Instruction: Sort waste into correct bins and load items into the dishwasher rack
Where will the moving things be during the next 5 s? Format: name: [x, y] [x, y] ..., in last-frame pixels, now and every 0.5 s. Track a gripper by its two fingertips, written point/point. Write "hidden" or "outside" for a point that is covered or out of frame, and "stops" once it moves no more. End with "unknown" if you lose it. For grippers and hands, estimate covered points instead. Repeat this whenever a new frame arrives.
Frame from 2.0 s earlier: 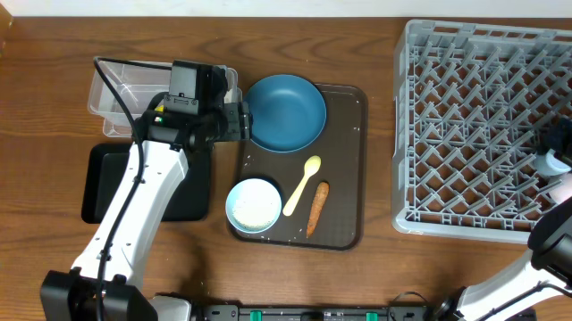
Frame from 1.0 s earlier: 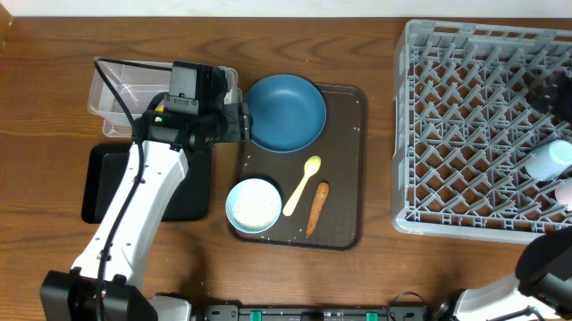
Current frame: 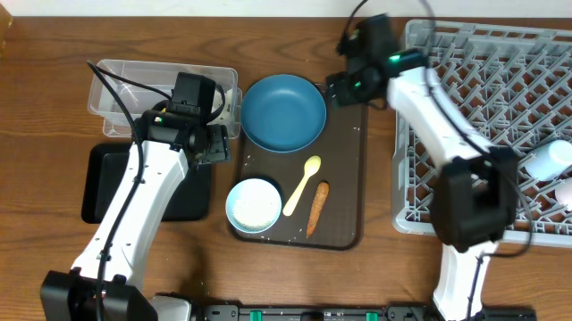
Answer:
dark blue plate: [283, 113] [292, 112] [297, 112] [300, 113] [355, 65] [468, 37] [559, 46] hidden hidden hidden hidden
robot's right gripper: [328, 98]/[355, 92] [327, 111]/[338, 109] [336, 112]/[336, 112] [338, 111]/[338, 111] [410, 50]/[410, 50] [554, 25]/[554, 25] outside outside outside outside outside

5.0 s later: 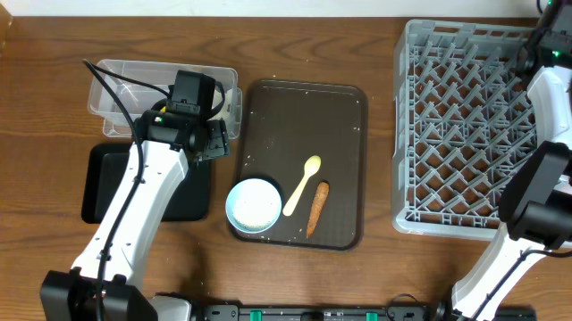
robot's left gripper: [182, 146]/[217, 141] [182, 146]/[217, 141] [181, 147]/[217, 142] [181, 147]/[217, 142] [181, 147]/[217, 143] [181, 147]/[217, 143] [183, 148]/[218, 143] [235, 148]/[269, 152] [283, 174]/[314, 186] [315, 195]/[343, 211] [315, 198]/[342, 214]
robot's right gripper: outside [553, 81]/outside outside outside outside [477, 73]/[519, 74] [370, 105]/[406, 97] [382, 107]/[426, 102] [401, 104]/[447, 106] [420, 104]/[467, 111] [420, 105]/[467, 113]

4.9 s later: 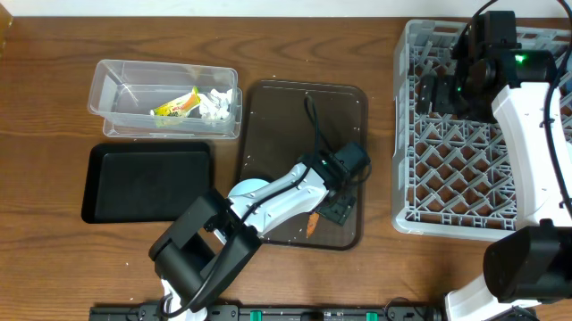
orange carrot: [317, 208] [321, 210] [322, 210] [306, 195] [278, 169] [165, 166] [134, 183] stops
robot's left gripper: [314, 198]/[342, 214] [321, 201]/[335, 209] [324, 202]/[334, 207] [324, 202]/[331, 206] [270, 151]/[278, 153] [149, 154]/[157, 150] [122, 178]/[127, 173] [121, 180]/[126, 175] [118, 182]/[128, 171] stops
robot's right gripper: [420, 104]/[467, 111] [422, 106]/[469, 114] [424, 109]/[471, 117] [425, 110]/[472, 117] [425, 106]/[472, 114] [389, 101]/[435, 103] [351, 111]/[395, 110] [315, 139]/[356, 138] [293, 170]/[332, 167] [295, 172]/[326, 171] [304, 168]/[322, 168]

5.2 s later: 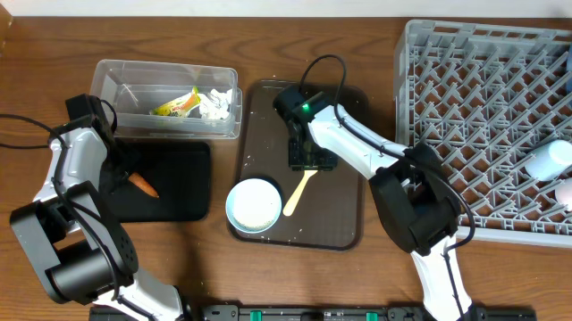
yellow spoon: [303, 184] [320, 178] [327, 174] [330, 172] [332, 170] [333, 169] [333, 169] [333, 169] [333, 170] [334, 170] [341, 158]
robot's right gripper: [305, 168]/[321, 168] [317, 161]/[329, 161] [320, 158]/[332, 157] [334, 136]/[346, 134] [322, 137]/[350, 133] [321, 151]/[345, 148] [317, 151]/[338, 149] [320, 151]/[336, 149] [322, 152]/[335, 150] [324, 155]/[335, 154] [332, 143]/[343, 142]

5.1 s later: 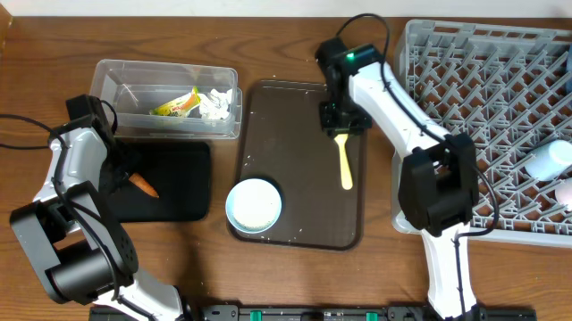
yellow spoon: [343, 155] [364, 143] [413, 131] [429, 140] [415, 157] [411, 162] stops
robot's left gripper: [118, 185]/[130, 172] [118, 185]/[130, 172] [118, 185]/[130, 172] [118, 185]/[130, 172] [118, 185]/[130, 172] [115, 188]/[132, 170] [139, 159]/[165, 144] [239, 163]/[268, 164] [271, 188]/[293, 193] [279, 193]/[293, 196] [281, 198]/[288, 200]
robot's right gripper: [336, 136]/[347, 136] [355, 117]/[366, 117] [418, 104]/[430, 106] [426, 118]/[437, 119] [412, 133]/[424, 135] [412, 121]/[440, 124] [438, 105]/[486, 114] stops

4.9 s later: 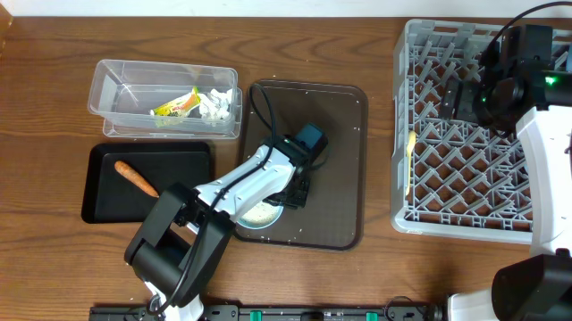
light blue bowl: [256, 202] [255, 191] [242, 173] [205, 159] [192, 157] [180, 155] [177, 156] [176, 157] [172, 155] stops
white rice: [257, 205] [256, 193] hidden [203, 161] [193, 173] [183, 184] [181, 187] stops
robot's left gripper: [279, 199]/[288, 201] [281, 198]/[282, 198] [267, 174]/[268, 174] [227, 149]/[228, 149] [202, 149]/[203, 148] [180, 142]/[180, 142] [168, 141]/[167, 141] [168, 141]/[167, 141] [165, 138]/[165, 138] [163, 136]/[163, 135] [171, 136]/[171, 136]

